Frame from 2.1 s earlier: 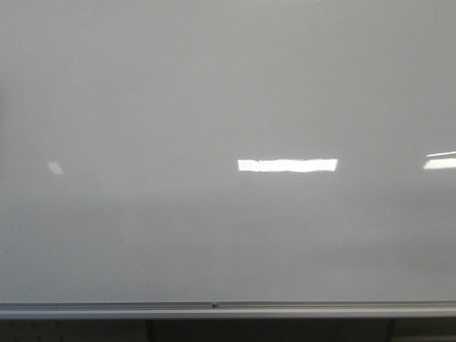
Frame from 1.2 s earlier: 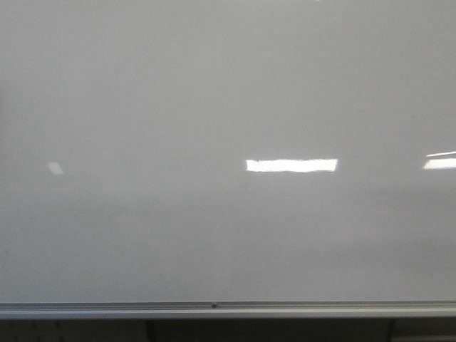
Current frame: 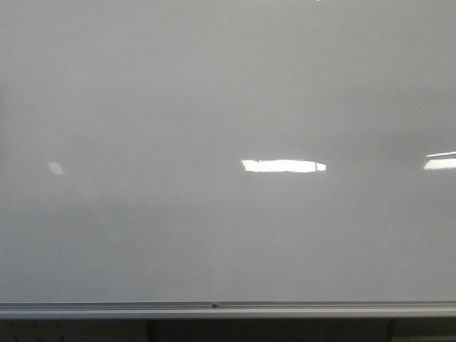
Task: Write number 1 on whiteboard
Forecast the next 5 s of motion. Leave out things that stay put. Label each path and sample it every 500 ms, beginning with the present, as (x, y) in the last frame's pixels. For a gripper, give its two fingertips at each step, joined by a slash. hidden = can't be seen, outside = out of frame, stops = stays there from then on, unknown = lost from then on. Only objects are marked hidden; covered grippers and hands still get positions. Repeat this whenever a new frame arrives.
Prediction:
white marker with black cap and taped barrel: hidden hidden hidden hidden hidden hidden hidden hidden (95, 109) (130, 96) (140, 85)
left gripper: outside outside outside outside (1, 143)/(0, 140) (1, 148)/(0, 142) outside outside (77, 161)/(85, 145) (105, 166)/(117, 144) (116, 159)/(130, 135)
right gripper: outside outside outside outside outside outside outside outside outside (363, 3)/(373, 40) (237, 0)/(255, 34)

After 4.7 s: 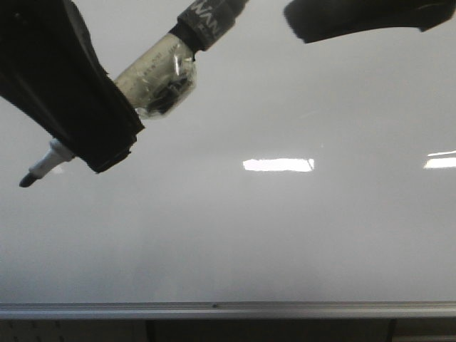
white marker with black cap and taped barrel: (140, 86) (141, 83) (143, 84) (166, 82) (242, 65) (369, 5) (453, 0) (455, 0) (446, 0) (407, 0) (377, 0)
left gripper: (115, 160)/(130, 137) (117, 157)/(131, 134) (118, 159)/(133, 135) (124, 153)/(139, 130) (132, 136)/(145, 114) (103, 81)/(114, 63) outside outside outside outside outside
right gripper: (291, 0)/(296, 26) (189, 0)/(219, 41) (168, 18)/(197, 47) (176, 31)/(204, 46) (252, 29)/(271, 31) (386, 0)/(396, 0) outside outside outside outside outside

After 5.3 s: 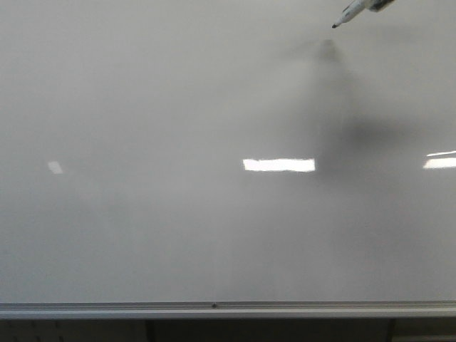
white marker with black cap and taped barrel: (370, 0) (360, 3) (356, 7) (357, 124) (371, 63) hidden (354, 0) (337, 1) (282, 2) (251, 0) (228, 1)
left gripper: outside outside outside outside outside outside outside outside (185, 7)/(171, 47) (224, 19)/(216, 52) (217, 40)/(216, 52)
right gripper: outside outside (365, 0)/(374, 0) (356, 109)/(368, 112) (378, 45)/(389, 48) outside outside outside outside outside outside

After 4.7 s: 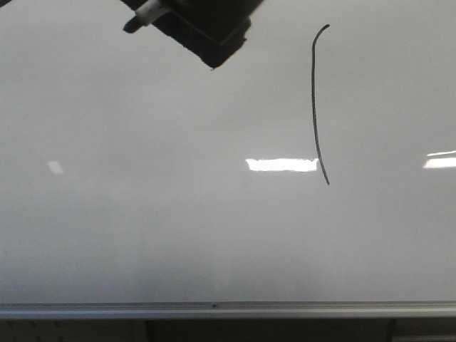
white marker with black cap and taped barrel: (242, 0) (220, 2) (197, 4) (90, 2) hidden (0, 57) (0, 97) stops
left gripper: (232, 30)/(228, 53) (207, 46)/(209, 52) (182, 62)/(189, 52) (82, 55)/(91, 40) outside (2, 77)/(0, 67) (9, 97)/(0, 95) outside outside outside outside

